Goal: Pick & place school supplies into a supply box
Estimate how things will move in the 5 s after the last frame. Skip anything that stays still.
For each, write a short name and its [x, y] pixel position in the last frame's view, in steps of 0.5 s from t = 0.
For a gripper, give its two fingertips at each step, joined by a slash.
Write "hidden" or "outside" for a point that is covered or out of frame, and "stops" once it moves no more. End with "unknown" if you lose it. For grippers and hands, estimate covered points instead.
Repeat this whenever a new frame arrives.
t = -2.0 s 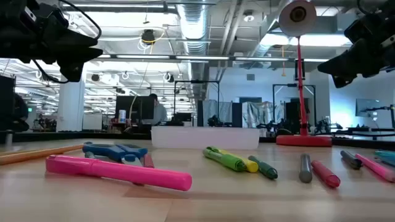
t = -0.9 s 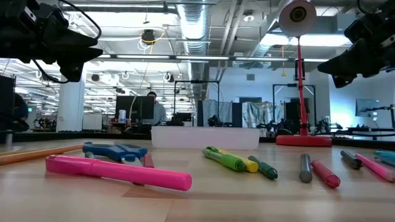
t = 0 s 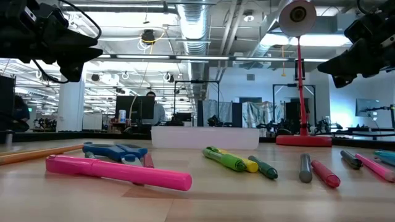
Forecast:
robot's left gripper: [102, 52]/[97, 44] [102, 52]/[97, 43] [103, 55]/[101, 43] [105, 57]/[104, 46] [105, 58]/[104, 46] [105, 57]/[104, 46] [106, 57]/[106, 46] [112, 13]/outside [112, 49]/[114, 36] [82, 121]/[92, 116] [65, 142]/[75, 143]
robot's right gripper: [318, 69]/[318, 69] [318, 69]/[318, 69] [318, 70]/[318, 70] [314, 45]/[314, 45] [311, 46]/[311, 46] outside outside outside outside outside outside

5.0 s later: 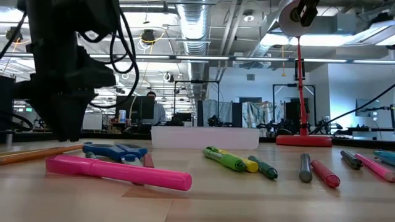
orange pencil with blue eraser: [42, 153] [57, 154] [72, 155] [70, 155] [57, 154] [47, 151] [49, 149] [52, 148] [54, 147] [62, 143] [70, 139]
yellow pencil: [26, 152] [27, 153] [29, 153] [25, 153] [18, 152] [9, 150] [4, 147] hidden hidden hidden hidden
pink highlighter: [118, 172] [117, 177] [116, 181] stops
robot's left gripper: [65, 142]/[75, 143] [71, 146]/[82, 146] [77, 146]/[90, 144] [82, 159]/[94, 158] [82, 159]/[93, 159] [87, 158]/[91, 158] [91, 157]/[92, 158] [93, 157]/[93, 158] [92, 158]/[92, 158] [108, 147]/[108, 147] [113, 142]/[113, 142]
robot's right gripper: outside outside outside outside outside/[279, 0] outside/[279, 0] outside/[279, 0] outside/[279, 0] [275, 6]/[274, 11] [273, 15]/[272, 20] [277, 11]/[275, 16]

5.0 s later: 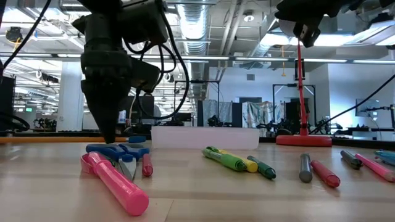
orange pencil with blue eraser: [70, 139] [137, 104] [180, 100] [197, 111] [194, 112] hidden hidden hidden hidden hidden hidden
white plastic supply box: [205, 138] [205, 138] [205, 138] [205, 138] [203, 138] [193, 138] stops
thin pink pen: [376, 168] [376, 168] [376, 168] [376, 168] [376, 168] [376, 168] [376, 168] [376, 168] [376, 168] [376, 168] [363, 166]
robot's left gripper: [113, 142]/[113, 142] [174, 98]/[174, 98] [202, 88]/[202, 88] [224, 98]/[224, 98] [217, 113]/[217, 113] [214, 121]/[216, 120] [212, 65]/[214, 62] [181, 39]/[183, 36] [148, 30]/[150, 29] [143, 24]/[147, 22] [141, 23]/[144, 21]
robot's right gripper: [277, 11]/[275, 16] [277, 11]/[275, 16] [276, 11]/[275, 16] [278, 10]/[277, 16] [280, 12]/[279, 18] [282, 17]/[281, 22] [353, 64]/[348, 68] [342, 116]/[336, 116] [347, 139]/[338, 138] [358, 156]/[340, 153] [346, 154]/[331, 152]

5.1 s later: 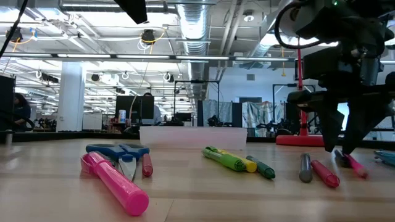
black pen: [341, 158] [336, 157] [337, 158] [332, 158] [330, 158] [328, 157] [319, 155] [324, 153] [305, 137] [262, 111] [228, 90]
thin pink pen: [356, 165] [347, 162] [347, 162] [349, 162] [352, 162] [358, 163] [370, 164] [376, 165] stops
gray marker: [305, 168] [305, 168] [305, 168] [305, 168] [305, 168] [305, 168] [275, 164] [254, 160] stops
light green pen: [225, 159] [225, 159] [225, 159] [225, 159] [225, 159] [225, 159] [225, 159] [217, 159] [211, 160] stops
robot's left gripper: [141, 23]/[144, 21] [141, 22]/[145, 21] [141, 22]/[145, 21] [141, 22]/[145, 21] [141, 22]/[145, 21] [141, 22]/[145, 21] [140, 24]/[143, 23] [141, 24]/[144, 23] [126, 47]/[128, 48] [103, 75]/[106, 78] [81, 67]/[83, 70]
robot's right gripper: [343, 154]/[329, 152] [340, 155]/[328, 154] [340, 154]/[326, 152] [342, 154]/[328, 152] [342, 150]/[327, 148] [337, 150]/[322, 148] [337, 165]/[328, 164] [345, 161]/[343, 160] [339, 146]/[338, 146] [300, 108]/[300, 108] [230, 98]/[230, 98]

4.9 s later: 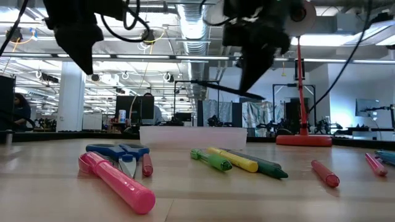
robot's left gripper: [86, 69]/[88, 73] [65, 63]/[67, 67] [48, 63]/[51, 66] outside outside outside outside outside outside outside outside
robot's right gripper: [238, 95]/[238, 95] [222, 116]/[221, 116] [215, 113]/[215, 113] [220, 53]/[220, 56] [234, 4]/[232, 8] [236, 0]/[234, 5] [236, 1]/[234, 5] [241, 5]/[239, 10] [241, 5]/[239, 10] [241, 3]/[239, 8] outside/[239, 4]

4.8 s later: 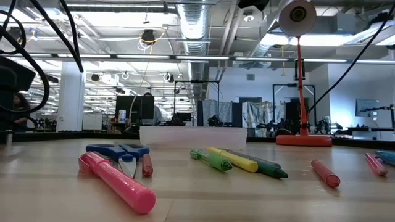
yellow pencil: hidden [26, 145] [36, 147] [47, 147] [75, 124] [136, 119] [160, 127] [158, 128] stops
red crayon: [325, 174] [325, 174] [325, 174] [325, 174] [325, 174] [325, 174] [329, 174] [333, 175] stops
robot's left gripper: outside [29, 147]/[30, 147] [63, 157]/[64, 157] [72, 152]/[72, 152] [100, 127]/[100, 127] [179, 85]/[179, 85] [194, 100]/[194, 100] [175, 115]/[178, 114] [171, 119]/[174, 118] [165, 126]/[168, 126] [164, 129]/[167, 129]
robot's right gripper: [241, 1]/[240, 6] outside/[236, 0] outside outside outside outside outside outside stops

